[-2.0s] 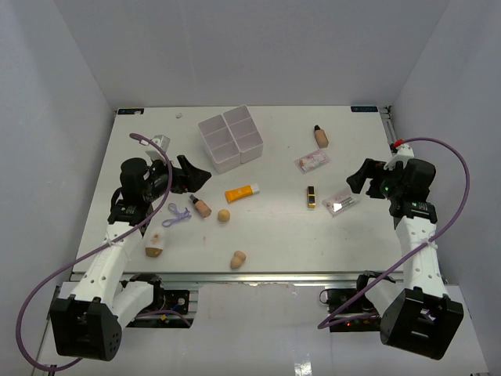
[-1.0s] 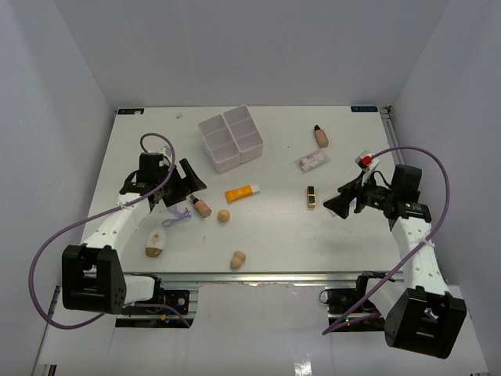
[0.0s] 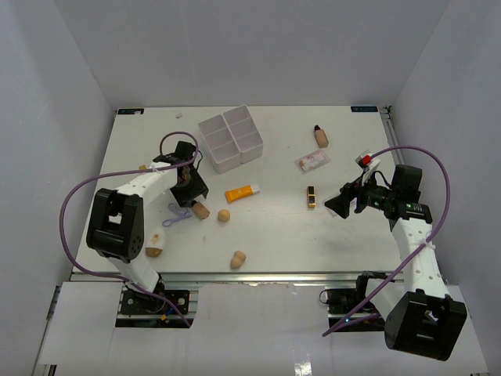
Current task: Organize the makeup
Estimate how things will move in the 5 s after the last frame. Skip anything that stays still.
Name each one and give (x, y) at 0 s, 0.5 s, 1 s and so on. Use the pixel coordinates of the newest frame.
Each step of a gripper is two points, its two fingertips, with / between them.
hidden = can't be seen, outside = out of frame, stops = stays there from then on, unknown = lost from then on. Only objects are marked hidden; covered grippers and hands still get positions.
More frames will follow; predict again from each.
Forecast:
robot's left gripper: (191, 205)/(204, 197) (190, 209)/(205, 200) (192, 212)/(206, 205) (195, 211)/(205, 206) (203, 191)/(213, 188) (225, 141)/(235, 146) (225, 144)/(232, 152) (222, 148)/(228, 156) (221, 145)/(228, 155) (221, 142)/(230, 154) (210, 155)/(232, 169)

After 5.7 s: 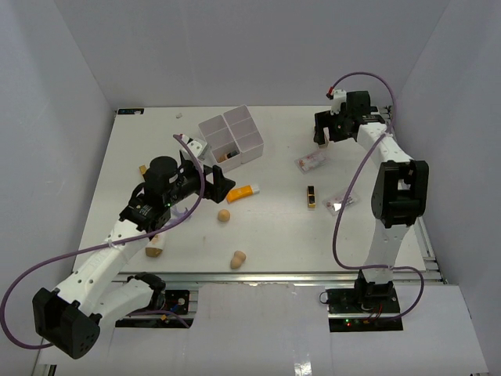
wide foundation bottle with black cap: (321, 136) (321, 136) (321, 136) (319, 140) (314, 154) (309, 176) (311, 180) (309, 188) (296, 192) hidden hidden
robot's left gripper: (213, 169)/(234, 181) (210, 167)/(231, 179) (210, 167)/(231, 179) (214, 169)/(234, 180) (242, 178)/(254, 180) (292, 175)/(305, 173) (304, 176)/(316, 174) (309, 176)/(316, 175) (294, 184)/(302, 185) (252, 143)/(261, 145) (227, 140)/(236, 145)
robot's right gripper: (315, 140)/(335, 135) (312, 136)/(333, 131) (314, 142)/(328, 139) (318, 142)/(325, 140) (314, 154)/(320, 150) (310, 188)/(316, 182) (311, 188)/(317, 182) (311, 189)/(317, 182) (307, 195)/(322, 176) stops

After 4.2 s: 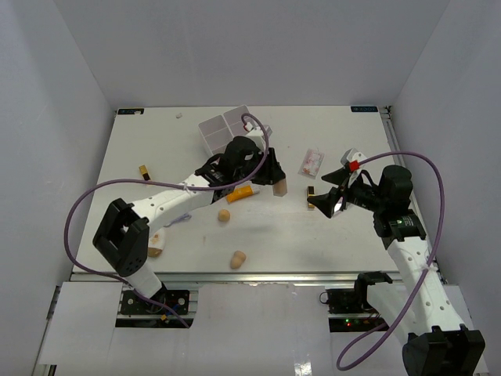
wide foundation bottle with black cap: (279, 184) hidden hidden hidden hidden hidden (226, 150) stops
gourd-shaped beige makeup sponge: (238, 259) (238, 259) (238, 259) (238, 259) (238, 259) (238, 259) (238, 259) (238, 259) (238, 259) (238, 259) (241, 240)
robot's left gripper: (275, 173)/(284, 174) (238, 130)/(248, 133) (224, 141)/(233, 147) (223, 137)/(231, 142) (224, 141)/(232, 147) (224, 139)/(239, 151) (217, 141)/(242, 152) (199, 193)/(221, 203) (179, 196)/(202, 204) (172, 199)/(197, 206) (172, 199)/(196, 206)
robot's right gripper: (308, 197)/(322, 177) (310, 197)/(324, 177) (310, 198)/(325, 179) (311, 198)/(326, 179) (312, 198)/(327, 179) (313, 198)/(327, 179) (303, 220)/(308, 195) (276, 261)/(261, 237) (251, 260)/(239, 243) (242, 264)/(234, 252) (239, 252)/(237, 248)

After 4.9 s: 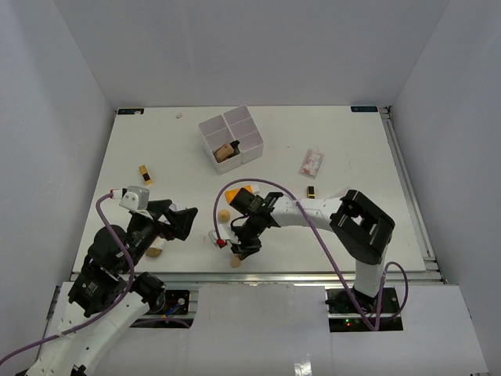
gourd-shaped beige makeup sponge: (238, 259) (248, 190) (248, 157) (246, 128) (229, 132) (219, 135) (218, 136) hidden hidden hidden hidden
robot's left gripper: (172, 199)/(196, 206) (173, 199)/(197, 207) (181, 201)/(205, 209) (183, 202)/(207, 210) (183, 202)/(207, 210) (183, 202)/(207, 210) (183, 202)/(207, 210) (184, 201)/(208, 210) (205, 212)/(227, 212) (212, 215)/(231, 212) (219, 213)/(227, 212)
robot's right gripper: (240, 258)/(237, 253) (251, 187)/(251, 184) (249, 128)/(250, 125) (249, 128)/(250, 126) (226, 129)/(227, 127) (222, 135)/(223, 131) (221, 138)/(224, 128) (221, 141)/(225, 128) (282, 158)/(287, 139) (307, 203)/(310, 187) (309, 207)/(312, 190)

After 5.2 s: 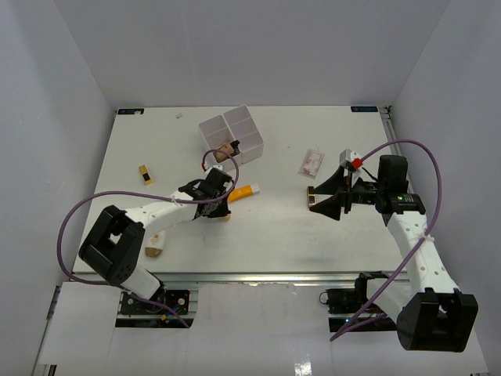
round beige makeup sponge: (224, 215) (233, 163) hidden hidden hidden hidden (218, 141) (218, 145) hidden (218, 148) (218, 148)
robot's left gripper: (222, 212)/(224, 212) (230, 162)/(231, 162) (220, 134)/(221, 135) (214, 132)/(215, 132) (216, 134)/(217, 134) (217, 139)/(218, 139) (214, 138)/(220, 138) (207, 132)/(222, 132) (206, 140)/(229, 142) (193, 173)/(216, 180) (188, 173)/(212, 178)
robot's right gripper: (309, 207)/(312, 190) (312, 206)/(316, 189) (312, 206)/(316, 189) (313, 205)/(317, 190) (314, 205)/(317, 189) (314, 205)/(318, 189) (314, 204)/(318, 189) (315, 204)/(319, 188) (315, 202)/(324, 187) (306, 187)/(325, 177) (307, 189)/(321, 186)

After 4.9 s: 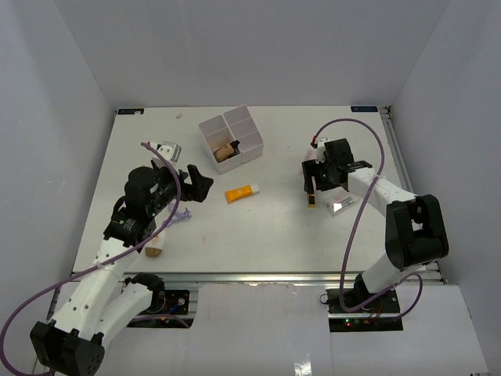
black and gold lipstick: (311, 197) (311, 197) (311, 197) (312, 197) (312, 197) (286, 162) hidden hidden hidden hidden (250, 147)
robot's left gripper: (189, 173)/(212, 179) (187, 173)/(211, 179) (187, 173)/(210, 179) (186, 173)/(210, 178) (186, 173)/(210, 178) (183, 173)/(208, 177) (180, 173)/(205, 176) (178, 173)/(203, 175) (177, 173)/(202, 175) (175, 175)/(197, 175) (151, 181)/(167, 171)
robot's right gripper: (306, 189)/(323, 185) (304, 192)/(318, 189) (305, 193)/(315, 190) (307, 196)/(316, 194) (307, 195)/(312, 193) (277, 156)/(280, 151) (256, 145)/(256, 139) (251, 145)/(250, 139) (249, 148)/(246, 134) (257, 157)/(256, 140) (285, 202)/(287, 181)

